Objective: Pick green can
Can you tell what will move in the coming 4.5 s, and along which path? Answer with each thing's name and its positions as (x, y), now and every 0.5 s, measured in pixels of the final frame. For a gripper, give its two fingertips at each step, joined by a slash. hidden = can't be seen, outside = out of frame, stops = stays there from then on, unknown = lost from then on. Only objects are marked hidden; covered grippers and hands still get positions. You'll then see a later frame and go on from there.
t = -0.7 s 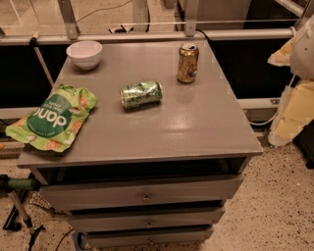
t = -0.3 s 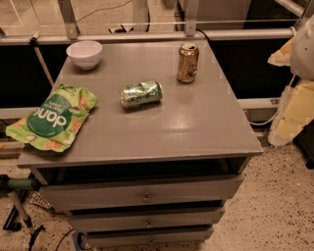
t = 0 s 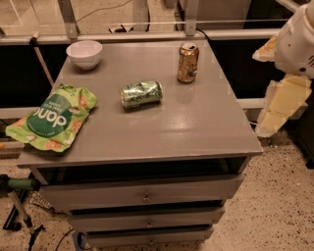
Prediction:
robot gripper: (262, 134)/(253, 57) (228, 121)/(217, 52) (203, 112)/(189, 50) (183, 109)/(165, 49) (164, 110)/(144, 53) (157, 112)/(134, 61) (153, 114)/(130, 68) (147, 114)/(130, 77) (142, 109)/(131, 83) (139, 105)/(132, 85)

